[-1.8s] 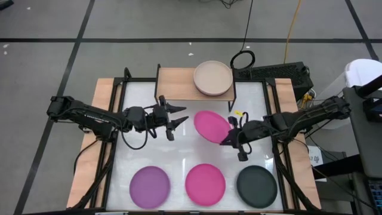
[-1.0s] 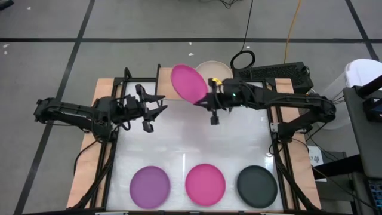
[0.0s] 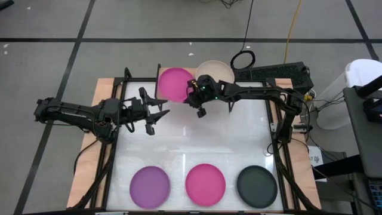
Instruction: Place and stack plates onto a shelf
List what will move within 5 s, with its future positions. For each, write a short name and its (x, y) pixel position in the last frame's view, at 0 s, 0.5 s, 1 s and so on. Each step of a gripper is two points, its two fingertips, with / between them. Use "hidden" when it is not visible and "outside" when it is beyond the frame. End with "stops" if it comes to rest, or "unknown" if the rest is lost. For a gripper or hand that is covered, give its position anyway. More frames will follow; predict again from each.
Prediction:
robot's left gripper: (168, 101)/(170, 110) (169, 101)/(170, 110) (169, 102)/(171, 111) (181, 120)/(182, 128) (188, 141)/(187, 149) (184, 149)/(183, 157) (179, 151)/(177, 159) (175, 158)/(173, 165) (165, 161)/(163, 168) (158, 163)/(156, 169) (155, 162)/(154, 168)
robot's right gripper: (184, 102)/(184, 102) (185, 101)/(184, 98) (188, 103)/(187, 98) (220, 127)/(218, 121) (229, 132)/(228, 126) stops

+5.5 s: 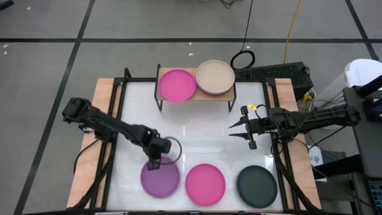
purple plate: (160, 177) (177, 136) (183, 106) (183, 95) (182, 84) (181, 82) (179, 84) stops
robot's left gripper: (159, 158)/(159, 158) (167, 121)/(167, 121) (171, 93)/(171, 93) (176, 82)/(176, 82) (170, 74)/(170, 74) (162, 72)/(162, 72) (161, 74)/(163, 75) (160, 65)/(163, 66) (158, 58)/(160, 61) (167, 86)/(169, 90) (173, 98)/(175, 101)

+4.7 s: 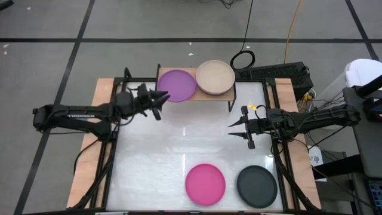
dark green plate: (257, 186) (257, 186) (257, 186) (257, 186) (257, 186) (257, 186) (256, 186) (256, 185) (255, 184) (248, 172) (226, 151)
robot's left gripper: (168, 92)/(170, 95) (176, 100)/(178, 103) stops
robot's right gripper: (228, 133)/(227, 127) (228, 133)/(227, 127) (228, 134)/(227, 129) (231, 137)/(230, 132) (235, 138)/(234, 133) (240, 149)/(239, 144) (247, 168)/(245, 163) (248, 169)/(246, 164) (249, 164)/(249, 164) (247, 154)/(247, 154) (232, 132)/(232, 132)

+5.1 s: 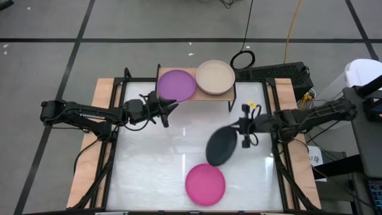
dark green plate: (221, 146) (204, 114) (190, 98) (180, 80) (179, 82) (177, 84) stops
robot's left gripper: (177, 101)/(178, 104) (176, 98)/(178, 101) (169, 91)/(171, 95) (165, 88)/(166, 92) (165, 88)/(166, 92) (165, 89)/(167, 92) (169, 101)/(171, 105) (186, 135)/(186, 140) (198, 160)/(198, 165) (197, 164)/(197, 168) (194, 165)/(195, 169)
robot's right gripper: (228, 127)/(228, 127) (218, 94)/(218, 94) (202, 81)/(202, 81) (196, 60)/(196, 60) (191, 66)/(191, 66) (190, 68)/(191, 66) (200, 82)/(200, 76) (226, 112)/(226, 106) (233, 122)/(232, 116) stops

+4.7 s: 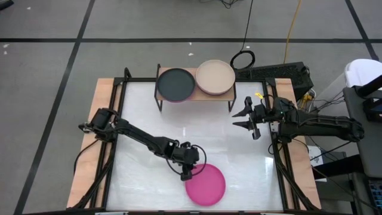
pink plate: (205, 185) (204, 181) (199, 175) (196, 147) (188, 115) (180, 83) (177, 79) (175, 81) stops
robot's left gripper: (195, 164)/(195, 168) (195, 164)/(195, 167) (198, 158)/(198, 158) (192, 127)/(192, 127) (181, 92)/(181, 92) (165, 68)/(165, 68) (162, 69)/(162, 69) (161, 69)/(163, 70) (157, 63)/(160, 66) (151, 75)/(154, 79) (151, 95)/(152, 100)
robot's right gripper: (233, 122)/(231, 117) (233, 122)/(231, 117) (232, 123)/(231, 117) (232, 123)/(231, 117) (232, 123)/(231, 117) (232, 123)/(231, 118) (231, 123)/(230, 118) (231, 122)/(230, 117) (232, 122)/(231, 117) (244, 120)/(244, 114) (244, 122)/(244, 116)

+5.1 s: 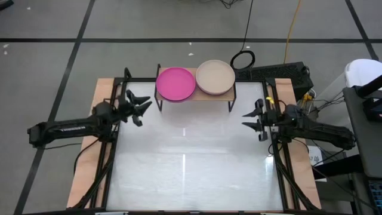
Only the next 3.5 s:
robot's left gripper: (151, 97)/(152, 102) (153, 105)/(154, 109) (155, 109)/(156, 113) (155, 113)/(157, 117) (155, 116)/(156, 120) stops
robot's right gripper: (243, 122)/(242, 116) (238, 123)/(238, 118) (236, 124)/(236, 119) (236, 126)/(236, 121) stops

